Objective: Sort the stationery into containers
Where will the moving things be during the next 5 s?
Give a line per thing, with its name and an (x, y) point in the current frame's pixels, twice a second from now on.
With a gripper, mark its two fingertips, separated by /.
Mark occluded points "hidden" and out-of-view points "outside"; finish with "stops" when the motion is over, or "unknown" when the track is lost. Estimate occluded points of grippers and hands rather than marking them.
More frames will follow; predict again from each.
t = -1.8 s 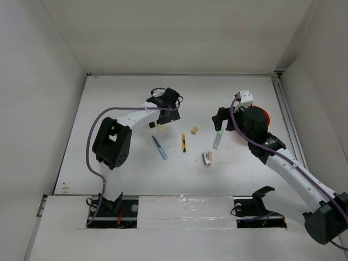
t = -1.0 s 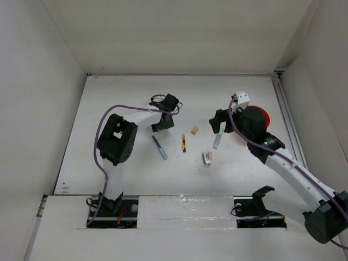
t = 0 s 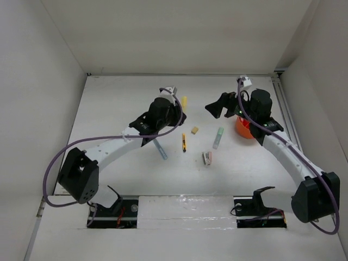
yellow highlighter: (184, 107) (191, 108) (192, 109) (231, 93) (258, 92) (262, 99) (258, 106) hidden hidden (262, 110) hidden
robot's left gripper: (182, 116)/(185, 116) (190, 119)/(192, 119) (185, 117)/(197, 121) (177, 116)/(193, 120) (178, 120)/(195, 124) (179, 120)/(196, 125) (181, 120)/(197, 125) (181, 121)/(198, 125) (181, 122)/(198, 126) (192, 125)/(210, 129) (205, 132)/(221, 140)
robot's right gripper: (205, 106)/(217, 102) (189, 108)/(198, 105) (188, 107)/(190, 106) (229, 86)/(232, 85) (259, 85)/(263, 85) (262, 93)/(265, 94) (258, 97)/(262, 98) (256, 100)/(260, 102) (252, 96)/(268, 101) (241, 89)/(259, 92) (242, 95)/(261, 98)

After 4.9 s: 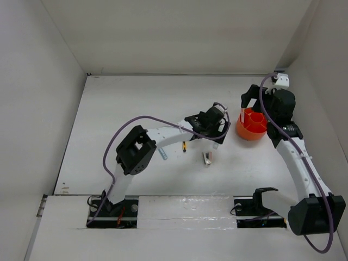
green highlighter: (218, 138) hidden hidden hidden hidden (213, 113) (219, 109) (236, 103) (254, 96) (257, 102) (257, 104)
robot's left gripper: (205, 131)/(222, 139) (206, 136)/(221, 144) (216, 141)/(219, 143) (202, 137)/(204, 138) (209, 121)/(212, 122) (211, 121)/(213, 122) (201, 118)/(220, 126) (191, 120)/(210, 127) (191, 125)/(210, 133) (194, 126)/(212, 135) (195, 128)/(213, 137)
robot's right gripper: (242, 95)/(261, 97) (239, 98)/(257, 100) (239, 98)/(257, 99) (238, 100)/(254, 100) (220, 104)/(231, 102) (206, 108)/(214, 107) (209, 107)/(211, 107) (243, 87)/(245, 87) (255, 86)/(258, 86) (254, 94)/(257, 94) (256, 96)/(259, 96)

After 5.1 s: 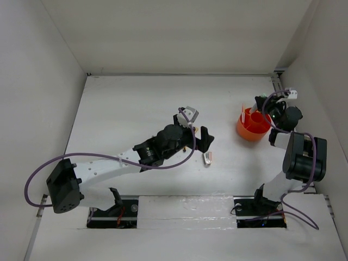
green highlighter: (258, 104) hidden (259, 111) hidden (259, 111) (259, 111) (259, 111) (259, 111) hidden hidden hidden
small tan eraser: (195, 130) (195, 130) hidden (195, 130) (195, 130) hidden hidden hidden hidden hidden (209, 129)
robot's left gripper: (195, 127)/(213, 137) (193, 127)/(212, 135) (188, 124)/(209, 128) (172, 125)/(192, 123) (173, 135)/(193, 133) (186, 129)/(204, 135) (188, 131)/(199, 139) (193, 130)/(199, 134) (195, 131)/(197, 132) (197, 125)/(200, 127) (206, 128)/(208, 130)
robot's right gripper: (256, 96)/(259, 96) (253, 96)/(263, 96) (241, 81)/(260, 80) (224, 112)/(243, 109) (217, 135)/(235, 131) (219, 134)/(238, 130) (219, 133)/(238, 127) (218, 133)/(237, 128) (220, 132)/(238, 127) (229, 122)/(245, 120) (217, 123)/(228, 121)

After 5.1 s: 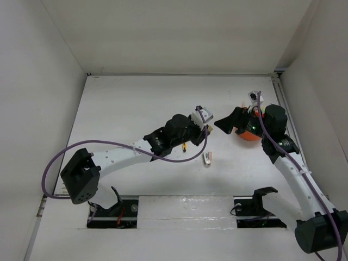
small tan eraser: (209, 129) hidden hidden (229, 116) (267, 111) (273, 120) (269, 118) (269, 120) hidden hidden hidden
robot's left gripper: (207, 129)/(209, 131) (208, 128)/(210, 131) (203, 126)/(208, 131) (193, 119)/(210, 132) (188, 112)/(210, 116) (184, 114)/(206, 115) (188, 118)/(209, 121) (190, 117)/(211, 120) (190, 118)/(211, 120) (198, 126)/(219, 129) (199, 152)/(219, 152)
robot's right gripper: (214, 122)/(225, 120) (206, 126)/(210, 125) (203, 127)/(204, 126) (232, 102)/(234, 102) (272, 106)/(275, 106) (277, 115)/(278, 115) (271, 114)/(272, 115) (271, 117)/(272, 118) (266, 117)/(272, 119) (267, 103)/(284, 108) (249, 104)/(267, 106)

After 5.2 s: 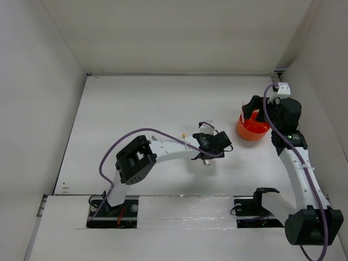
robot's left gripper: (198, 155)/(217, 154) (205, 159)/(210, 158) (205, 157)/(209, 157) (207, 146)/(211, 149) (205, 141)/(208, 145) (206, 137)/(209, 141) (208, 139)/(211, 143) (208, 140)/(211, 144) (207, 140)/(210, 144) (206, 139)/(209, 143) (201, 133)/(213, 147)
robot's right gripper: (243, 106)/(262, 107) (242, 107)/(260, 107) (240, 107)/(257, 107) (227, 120)/(239, 116) (213, 138)/(220, 131) (208, 145)/(213, 140) (210, 139)/(216, 133) (206, 141)/(211, 135) (202, 142)/(206, 138) (204, 141)/(206, 139) (203, 139)/(205, 137)

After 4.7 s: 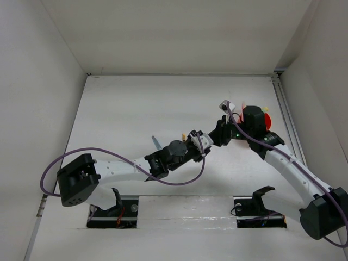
pink and white mini stapler: hidden hidden (225, 130) (250, 127) (256, 131) (261, 127) (261, 127) (259, 129) (258, 129) (255, 130) (255, 130)
robot's left gripper: (204, 137)/(210, 144) (200, 132)/(213, 147) (188, 125)/(208, 136) (174, 121)/(196, 123) (178, 124)/(200, 126) (178, 125)/(200, 127) (178, 124)/(199, 126) (176, 124)/(198, 126) (176, 124)/(198, 126) (175, 124)/(197, 125) (149, 129)/(167, 120)
robot's right gripper: (203, 140)/(206, 137) (203, 138)/(206, 136) (228, 118)/(233, 117) (255, 124)/(260, 127) (262, 130)/(264, 135) (266, 124)/(268, 129) (267, 125)/(269, 130) (264, 127)/(265, 132) (262, 124)/(265, 133) (261, 117)/(267, 133) (230, 104)/(248, 110)

